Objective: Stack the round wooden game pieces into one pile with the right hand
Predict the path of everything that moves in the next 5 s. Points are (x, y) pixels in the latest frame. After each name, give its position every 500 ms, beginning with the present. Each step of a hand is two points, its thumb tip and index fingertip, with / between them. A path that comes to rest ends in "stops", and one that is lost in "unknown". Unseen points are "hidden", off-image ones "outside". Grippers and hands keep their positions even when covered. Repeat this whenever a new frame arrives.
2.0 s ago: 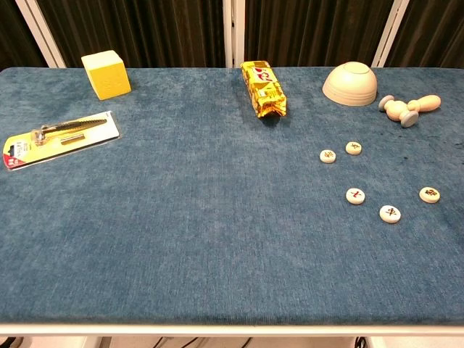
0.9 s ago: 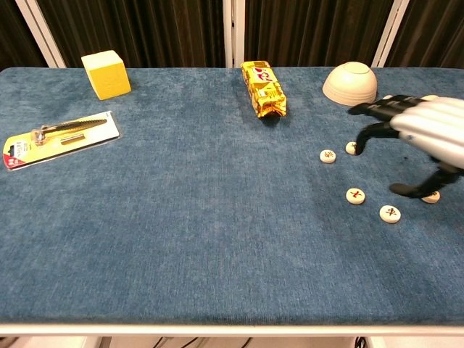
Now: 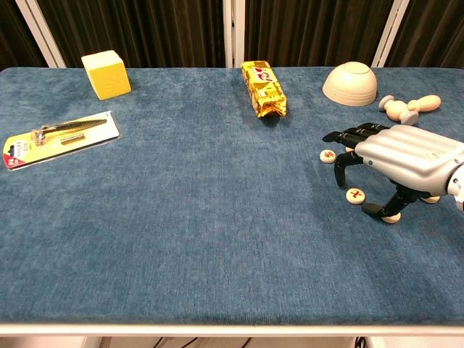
round wooden piece with simple red character: (355, 196) (359, 194) (396, 199) (396, 209) stops
right robot hand: (364, 207)/(341, 184) (365, 204)/(352, 186) (404, 209)/(388, 190) (404, 218)/(388, 200) (403, 219)/(385, 201) (412, 215)/(384, 185) (449, 199)/(406, 145) (446, 206)/(419, 175) (436, 206)/(417, 185) (437, 205)/(424, 187) (433, 200)/(419, 181)

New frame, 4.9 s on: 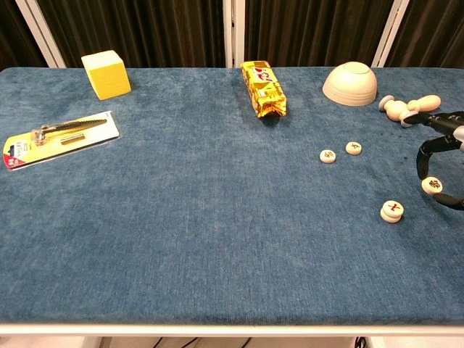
round wooden piece with dense black character: (431, 186) (416, 203) (405, 203) (398, 204) stops
right robot hand: (436, 196)/(423, 177) (422, 215)/(406, 195) (411, 214)/(395, 195) (404, 215)/(388, 196) (404, 212)/(380, 186) (410, 192)/(373, 145) (376, 172)/(342, 131) (340, 164)/(315, 135) (334, 166)/(316, 144) (334, 165)/(321, 149) (333, 165)/(322, 151)

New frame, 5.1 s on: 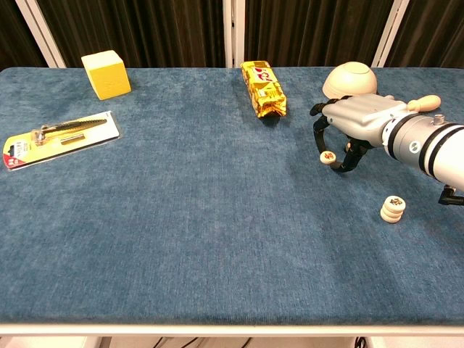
round wooden piece with dense red character: (328, 157) (333, 152) (370, 154) (394, 187) (405, 196) (400, 199) (400, 201) (397, 199) stops
right robot hand: (333, 165)/(323, 152) (339, 159)/(327, 146) (377, 163)/(362, 146) (402, 196)/(384, 180) (413, 206)/(395, 188) (408, 208)/(391, 191) (408, 210)/(391, 193) (406, 209)/(389, 191) (408, 208)/(382, 186) (408, 159)/(385, 136) (383, 150)/(364, 127)

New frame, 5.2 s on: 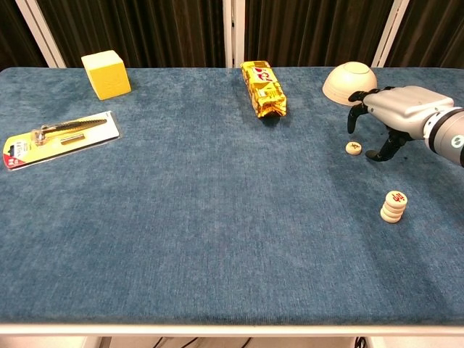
round wooden piece with thin black character: (353, 148) (353, 148) (355, 149) (360, 145) (378, 133) (399, 172) (399, 189) (400, 194) stops
right robot hand: (368, 154)/(351, 131) (360, 157)/(345, 139) (360, 157)/(349, 144) (362, 152)/(354, 138) (384, 142)/(370, 126) (407, 180)/(389, 165) (408, 198)/(388, 183) (408, 203)/(389, 188) (410, 204)/(388, 188) (413, 200)/(383, 178) (415, 194)/(377, 164)

